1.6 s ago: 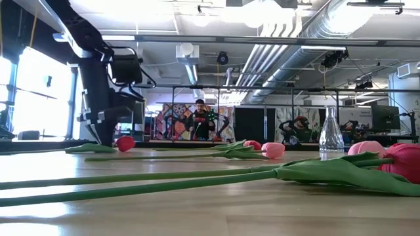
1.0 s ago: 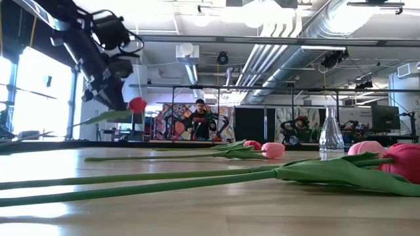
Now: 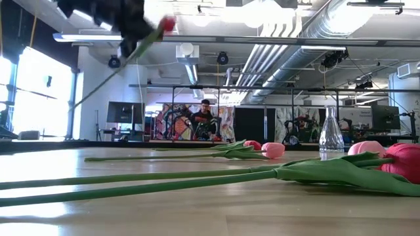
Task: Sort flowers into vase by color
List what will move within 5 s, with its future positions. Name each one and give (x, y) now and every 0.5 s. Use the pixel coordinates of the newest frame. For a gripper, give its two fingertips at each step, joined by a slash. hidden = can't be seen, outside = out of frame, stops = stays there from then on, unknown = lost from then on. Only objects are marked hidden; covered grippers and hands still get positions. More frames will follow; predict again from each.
red tulip with green stem: (136, 54) (162, 39) (188, 24) (206, 15) (206, 14) (203, 17) (213, 11) (222, 8) hidden hidden hidden
robot's left gripper: (164, 38)/(164, 38) outside outside outside outside outside outside outside outside stops

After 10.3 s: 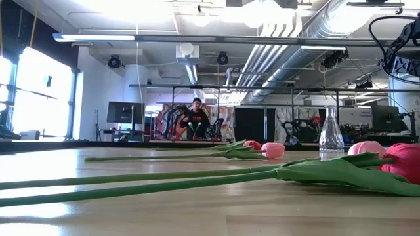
robot's left gripper: outside outside outside outside outside outside outside outside (215, 9)/(215, 3) (211, 76)/(214, 72) (209, 125)/(211, 124)

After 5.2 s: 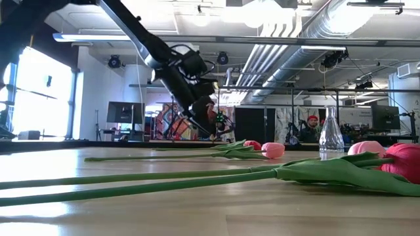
red tulip with green stem: (228, 146) (228, 146) (228, 146) (228, 145) (230, 143) (230, 118) (226, 61) (222, 5) hidden hidden hidden
robot's left gripper: (209, 131)/(212, 131) (209, 141)/(211, 141) (204, 147)/(206, 146) (195, 149)/(196, 149) (196, 150)/(196, 150) (204, 122)/(204, 122) (224, 55)/(224, 55) outside outside outside outside

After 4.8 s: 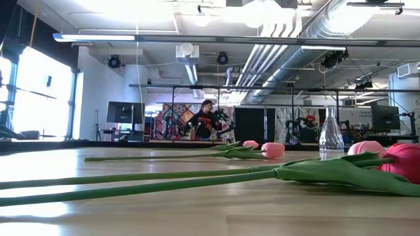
red tulip with green stem: hidden hidden (300, 7) (308, 6) (324, 8) (328, 9) (330, 9) (333, 9) hidden hidden hidden

